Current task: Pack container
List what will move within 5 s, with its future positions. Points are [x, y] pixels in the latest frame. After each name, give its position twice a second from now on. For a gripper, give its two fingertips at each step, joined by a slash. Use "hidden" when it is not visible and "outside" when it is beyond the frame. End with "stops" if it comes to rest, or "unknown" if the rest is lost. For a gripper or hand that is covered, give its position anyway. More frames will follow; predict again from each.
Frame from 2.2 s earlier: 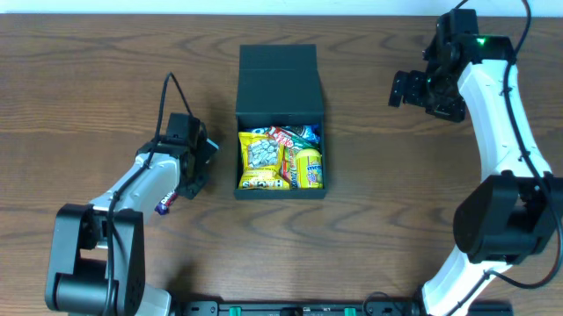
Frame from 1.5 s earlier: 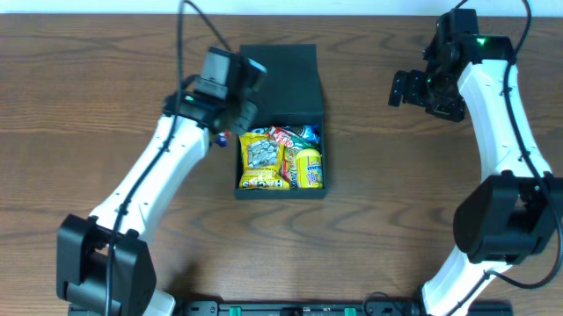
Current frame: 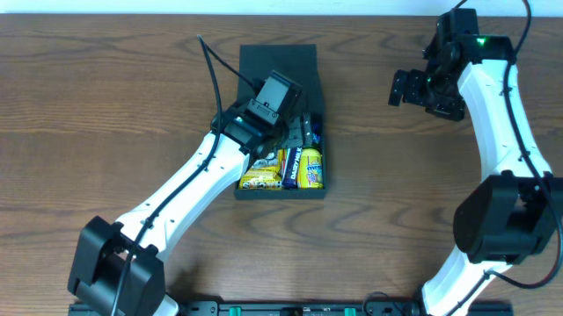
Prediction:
dark green box with hinged lid: [280, 123] [280, 123] [280, 123] [280, 121] [281, 117] [283, 108] [283, 109] [282, 134] [281, 151] stops
robot's left gripper: [275, 132]/[310, 128] [271, 108]/[272, 108] [206, 88]/[207, 88] [231, 103]/[231, 103] [242, 91]/[242, 91] [246, 64]/[246, 63] [249, 46]/[249, 46] [245, 72]/[245, 72] [229, 95]/[230, 95] [232, 119]/[232, 119] [206, 211]/[227, 216]
robot's right gripper: [392, 101]/[434, 113] [404, 103]/[420, 107] [358, 112]/[358, 112] [330, 114]/[330, 114] [310, 108]/[310, 108] [314, 83]/[314, 83] [322, 76]/[322, 76] [329, 102]/[329, 102] [355, 108]/[355, 108] [372, 115]/[372, 115] [362, 210]/[389, 207]

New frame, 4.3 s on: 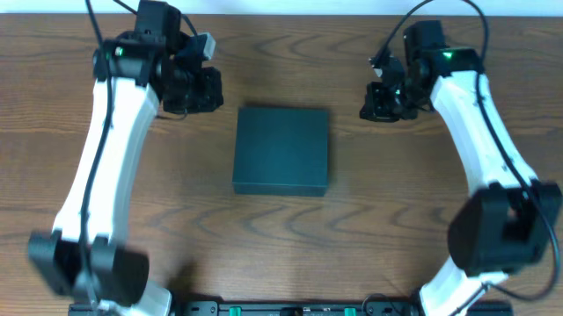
robot's left gripper: [222, 99]/[223, 99] [218, 184]/[219, 184] [196, 220]/[235, 224] [189, 218]/[229, 221] [140, 204]/[186, 207] [146, 207]/[189, 208] stops
robot's right gripper: [362, 114]/[362, 114] [376, 181]/[376, 181] [356, 215]/[392, 222] [356, 214]/[392, 222] [356, 214]/[392, 223] [356, 214]/[392, 223] [356, 214]/[392, 223] [358, 211]/[395, 219] [370, 206]/[412, 195] [373, 204]/[417, 191] [373, 204]/[418, 190]

